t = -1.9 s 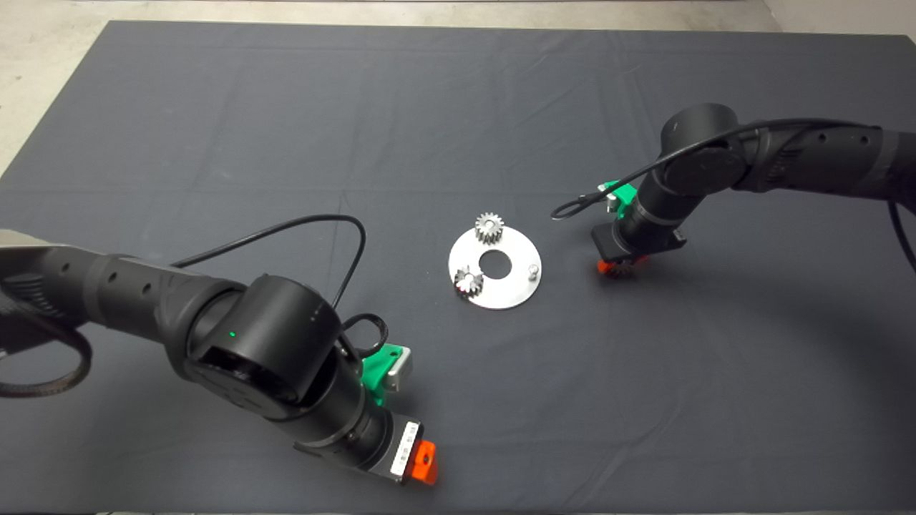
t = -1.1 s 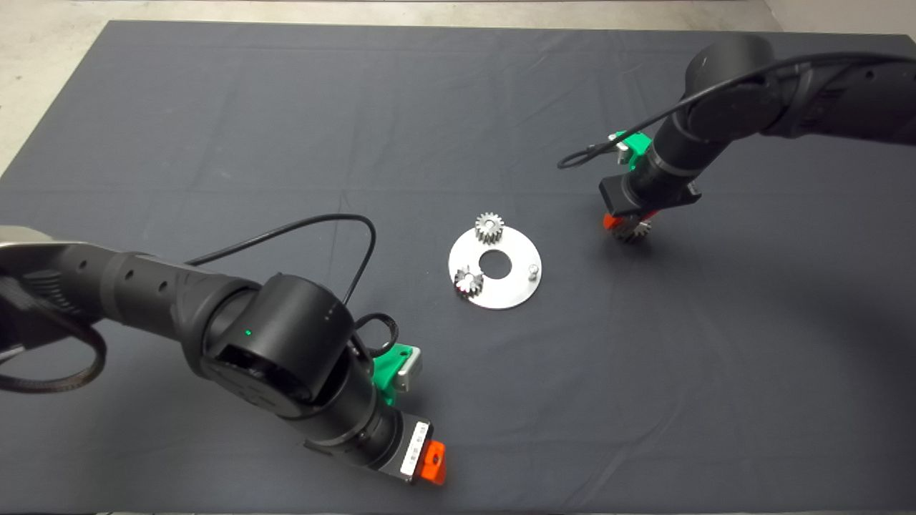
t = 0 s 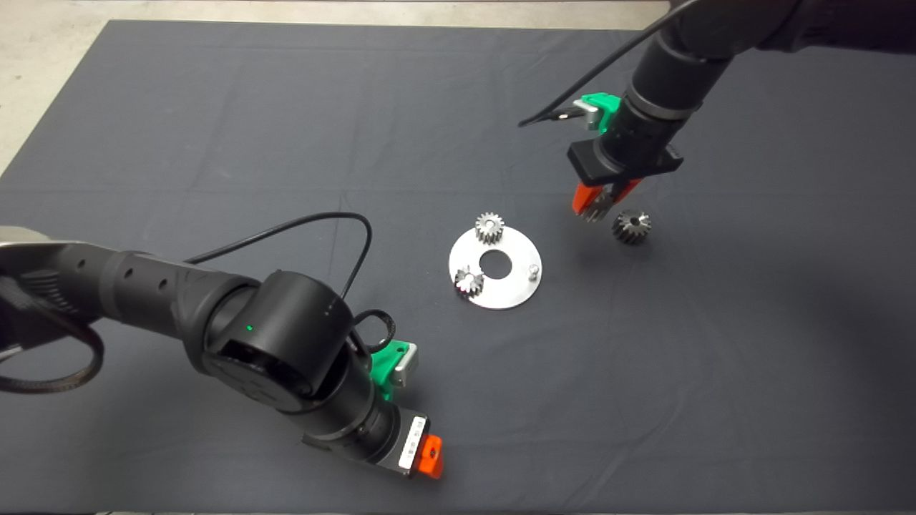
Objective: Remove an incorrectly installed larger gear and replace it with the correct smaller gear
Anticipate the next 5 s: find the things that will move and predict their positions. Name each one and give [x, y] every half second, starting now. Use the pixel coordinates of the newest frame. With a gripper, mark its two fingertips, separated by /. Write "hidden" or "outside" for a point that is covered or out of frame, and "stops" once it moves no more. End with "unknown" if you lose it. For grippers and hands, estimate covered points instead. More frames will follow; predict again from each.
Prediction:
small silver gear: [597, 206] [570, 225] [560, 237] [550, 249] [536, 251] [528, 263] [527, 269] [529, 269] stops
left gripper: [437, 473]/[361, 446] [437, 473]/[361, 446] [437, 468]/[361, 441] [436, 461]/[361, 436] [435, 452]/[361, 426] [436, 445]/[362, 419] [437, 442]/[362, 417] [437, 439]/[363, 414] stops
right gripper: [580, 210]/[613, 202] [555, 230]/[586, 221] [545, 243]/[575, 233] [536, 255]/[564, 245] [522, 255]/[550, 247] [514, 266]/[543, 258] [513, 272]/[542, 264] [516, 272]/[544, 264] [518, 270]/[546, 262] stops

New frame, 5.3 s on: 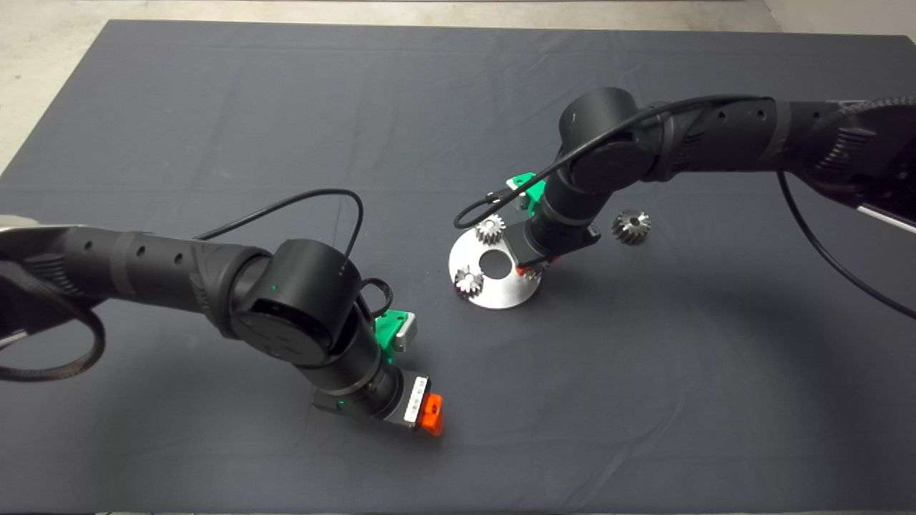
small silver gear: [532, 270] [544, 273] [548, 275] [551, 277] [545, 278] [541, 279] [530, 278] [530, 273] [532, 272] [541, 270] [542, 270]
right gripper: [521, 272]/[547, 265] [532, 275]/[559, 267] [536, 278]/[562, 269] [539, 281]/[564, 271] [535, 283]/[558, 272] [531, 283]/[554, 273] [520, 282]/[542, 272] [520, 277]/[543, 267] [522, 276]/[545, 266] [530, 274]/[554, 265] [531, 273]/[555, 265]

